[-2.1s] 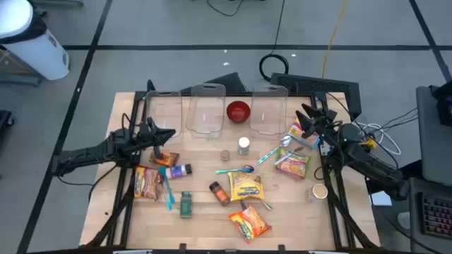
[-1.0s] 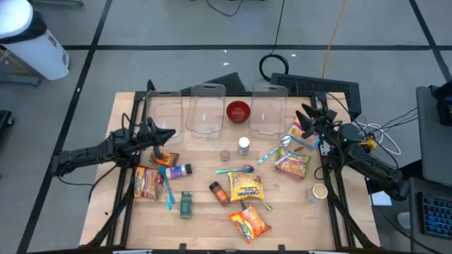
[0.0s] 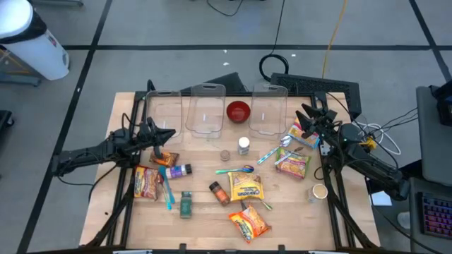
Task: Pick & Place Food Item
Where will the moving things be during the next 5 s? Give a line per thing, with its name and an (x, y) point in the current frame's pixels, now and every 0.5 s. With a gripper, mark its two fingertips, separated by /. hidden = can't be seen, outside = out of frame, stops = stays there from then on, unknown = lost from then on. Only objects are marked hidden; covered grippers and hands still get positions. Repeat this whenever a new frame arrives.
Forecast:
robot's left gripper: (176, 131)/(176, 133) (176, 131)/(176, 133) (176, 131)/(176, 132) (175, 130)/(176, 131) (174, 126)/(174, 127) (166, 115)/(167, 116) (172, 118)/(173, 121) (171, 116)/(174, 127) (176, 128)/(175, 139) (179, 131)/(179, 142) (182, 132)/(181, 143)
robot's right gripper: (293, 114)/(298, 108) (293, 114)/(298, 108) (294, 114)/(298, 108) (294, 113)/(298, 108) (294, 113)/(298, 108) (294, 113)/(298, 108) (296, 121)/(296, 111) (262, 132)/(261, 118) (236, 141)/(235, 128) (233, 152)/(230, 140) (239, 144)/(238, 131)

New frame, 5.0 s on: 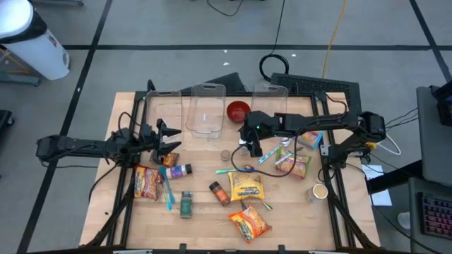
robot's left gripper: (182, 132)/(181, 143) (177, 122)/(179, 133) stops
robot's right gripper: (239, 144)/(238, 131) (234, 139)/(232, 127) (232, 130)/(231, 117) (239, 141)/(236, 129) (241, 146)/(238, 134) (244, 149)/(241, 138) stops

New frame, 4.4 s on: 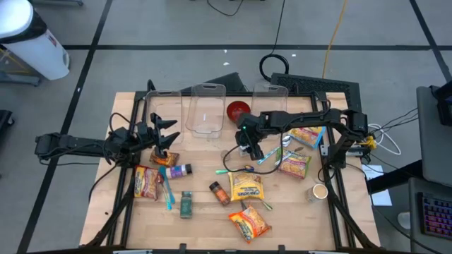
white-lidded spice jar: (244, 147) (243, 141) (242, 135) hidden (249, 102) (266, 78) (269, 76) (268, 83) (265, 88) (262, 91) (259, 95)
robot's right gripper: (244, 151)/(241, 142) (243, 150)/(240, 141) (241, 139)/(239, 130) (242, 126)/(240, 116) (250, 102)/(250, 93) (264, 84)/(266, 75) (268, 80)/(271, 72) (266, 90)/(269, 82) (259, 96)/(262, 89) (257, 95)/(259, 88) (255, 96)/(257, 89)

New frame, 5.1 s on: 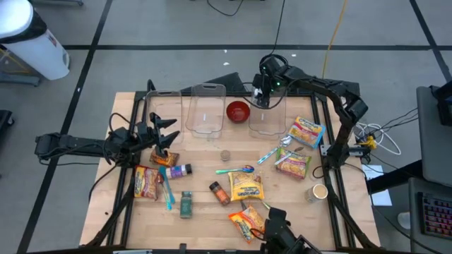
robot's right gripper: (255, 97)/(257, 90) (256, 97)/(258, 90) (256, 98)/(258, 90) (256, 98)/(258, 91) (255, 97)/(257, 89) (255, 97)/(258, 89) (255, 97)/(257, 89) (253, 97)/(257, 87) (254, 95)/(257, 85) (253, 87)/(257, 76) (240, 77)/(247, 66)

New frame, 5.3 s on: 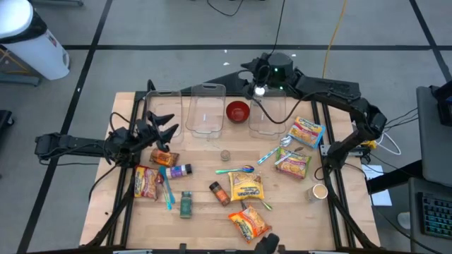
robot's left gripper: (175, 116)/(179, 125) (184, 131)/(184, 141) (185, 140)/(184, 150) (184, 136)/(184, 147) (184, 137)/(187, 148) (173, 166)/(177, 175) (149, 164)/(155, 173) (150, 161)/(156, 171) (150, 166)/(156, 175) (150, 169)/(154, 175) (151, 176)/(151, 176)
robot's right gripper: (233, 78)/(240, 67) (220, 126)/(218, 112) (234, 168)/(235, 152) (235, 161)/(235, 148) (237, 161)/(238, 148) (237, 164)/(237, 151) stops

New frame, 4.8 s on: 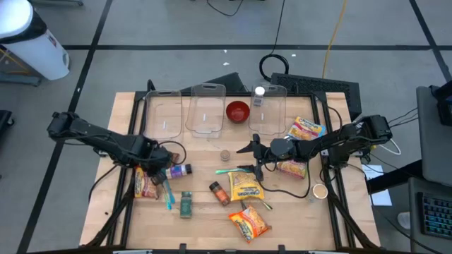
dark red ramen packet: (146, 182) (156, 173) (165, 164) (182, 155) (217, 146) (224, 145) (231, 144) (237, 143) stops
robot's left gripper: (151, 173)/(152, 174) (150, 175)/(150, 176) (155, 166)/(155, 166) (185, 147)/(186, 147) (223, 136)/(224, 136) (235, 133)/(235, 133) (236, 135)/(236, 136) (237, 136)/(237, 137) (237, 136)/(237, 137) (238, 138)/(238, 138) (238, 135)/(239, 141)
robot's right gripper: (237, 166)/(236, 153) (237, 166)/(236, 153) (236, 166)/(236, 152) (234, 159)/(234, 145) (235, 148)/(240, 136) (237, 141)/(244, 130) (237, 141)/(244, 130) (237, 141)/(242, 133) (239, 139)/(240, 135) stops

